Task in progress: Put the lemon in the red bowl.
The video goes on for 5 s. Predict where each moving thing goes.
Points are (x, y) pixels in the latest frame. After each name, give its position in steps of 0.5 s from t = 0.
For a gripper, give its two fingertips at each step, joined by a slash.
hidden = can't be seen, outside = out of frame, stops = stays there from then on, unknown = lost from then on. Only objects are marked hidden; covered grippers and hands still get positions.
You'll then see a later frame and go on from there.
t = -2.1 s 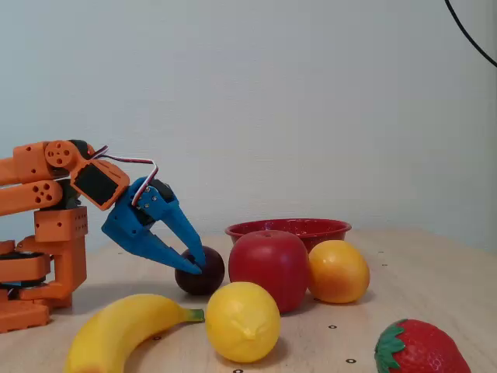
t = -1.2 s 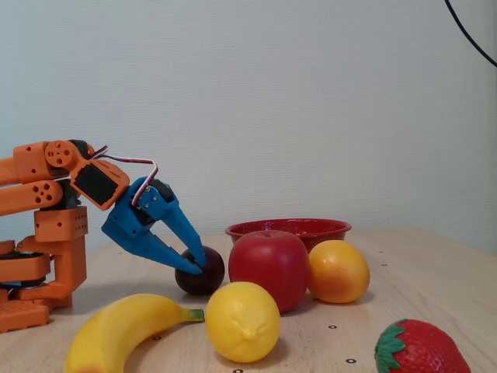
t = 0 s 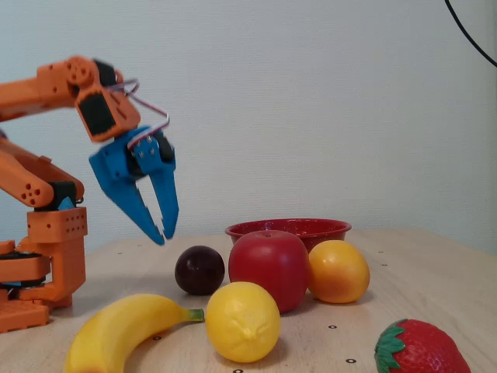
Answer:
blue robot gripper: (162, 244)/(169, 238) (172, 208)/(186, 204) (169, 205)/(249, 172) (167, 238)/(297, 181) (172, 285)/(315, 220) (177, 332)/(333, 259) (185, 354)/(344, 277) (195, 357)/(351, 283) (202, 360)/(347, 298) (202, 360)/(322, 333) (212, 350)/(301, 338)

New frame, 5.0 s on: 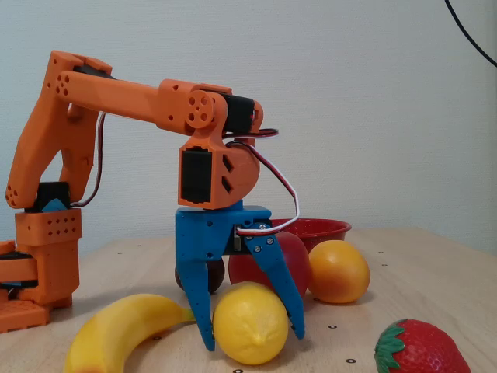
yellow lemon: (251, 323) (225, 315) (230, 225) (253, 169) (252, 160) (259, 184) (276, 219) (289, 241) (296, 244) stops
blue robot gripper: (212, 350)/(301, 338) (185, 336)/(273, 335) (195, 246)/(276, 243) (228, 194)/(294, 178) (235, 184)/(283, 163) (247, 209)/(284, 181) (257, 226)/(290, 192) (259, 223)/(276, 206) (260, 201)/(266, 196) (253, 200)/(258, 194) (240, 221)/(244, 213)

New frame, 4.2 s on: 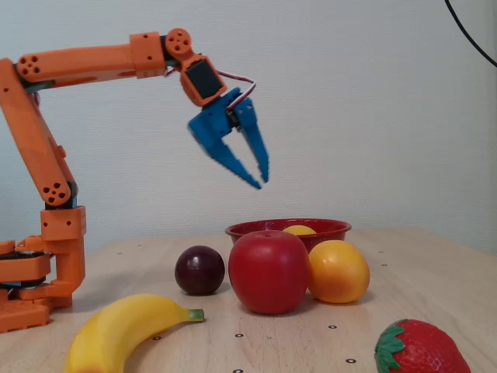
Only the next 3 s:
yellow lemon: (299, 244) (295, 244) (292, 245) (288, 245) stops
blue robot gripper: (260, 188)/(266, 182) (247, 209)/(253, 202) (235, 229)/(239, 221) (222, 250)/(225, 241) (215, 258)/(218, 249) (207, 266)/(210, 257) (200, 274)/(203, 266)

